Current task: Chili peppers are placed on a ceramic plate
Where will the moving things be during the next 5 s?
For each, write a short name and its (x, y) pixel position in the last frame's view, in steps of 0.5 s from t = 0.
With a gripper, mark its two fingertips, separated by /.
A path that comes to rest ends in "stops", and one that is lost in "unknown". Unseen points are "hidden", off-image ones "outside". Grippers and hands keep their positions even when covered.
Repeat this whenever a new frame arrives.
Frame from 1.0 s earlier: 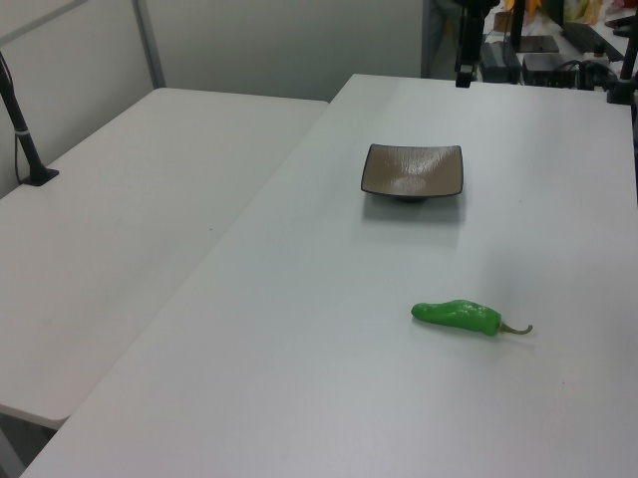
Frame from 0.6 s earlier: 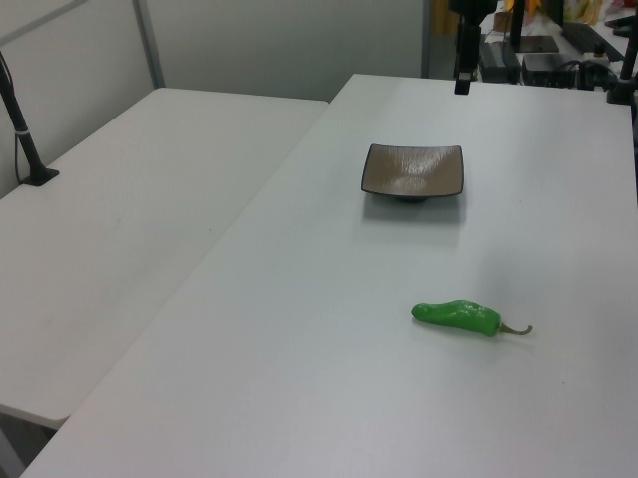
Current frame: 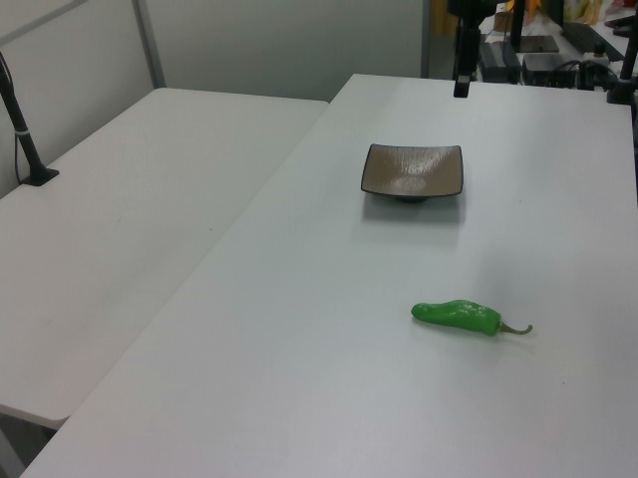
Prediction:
green chili pepper: (462, 317) (462, 317) (462, 317) (462, 317) (462, 317) (462, 317) (462, 317) (461, 311) (452, 296) (439, 199) (437, 119)
gripper: (458, 81)/(460, 97) (460, 115)/(463, 133) (449, 169)/(448, 192) (441, 211)/(439, 236) (453, 254)/(455, 284) (464, 286)/(466, 320) (464, 293)/(466, 327) (465, 306)/(465, 322) (456, 294)/(457, 309) (443, 198)/(442, 209) (440, 117)/(438, 125)

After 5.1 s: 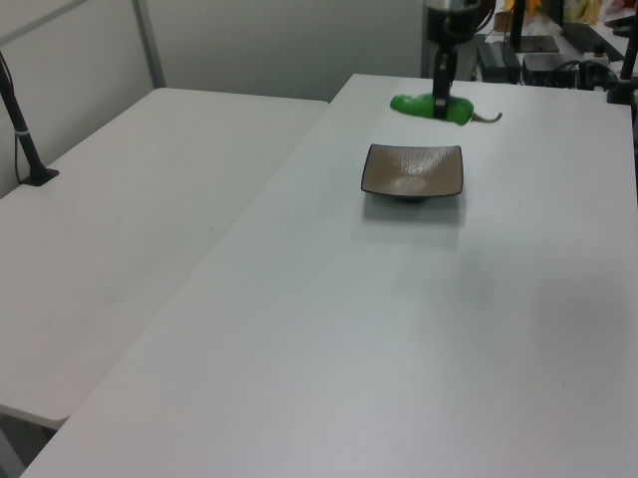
green chili pepper: (437, 109) (435, 113) (425, 135) (421, 153) (419, 164) stops
gripper: (441, 111)/(439, 119) (448, 102)/(447, 109) (429, 134)/(427, 141) (426, 153)/(424, 161) (424, 162)/(422, 170) (425, 161)/(422, 174) (420, 143)/(416, 161) (441, 91)/(435, 108) (469, 59)/(458, 78) (491, 68)/(485, 87) (466, 78)/(458, 96)

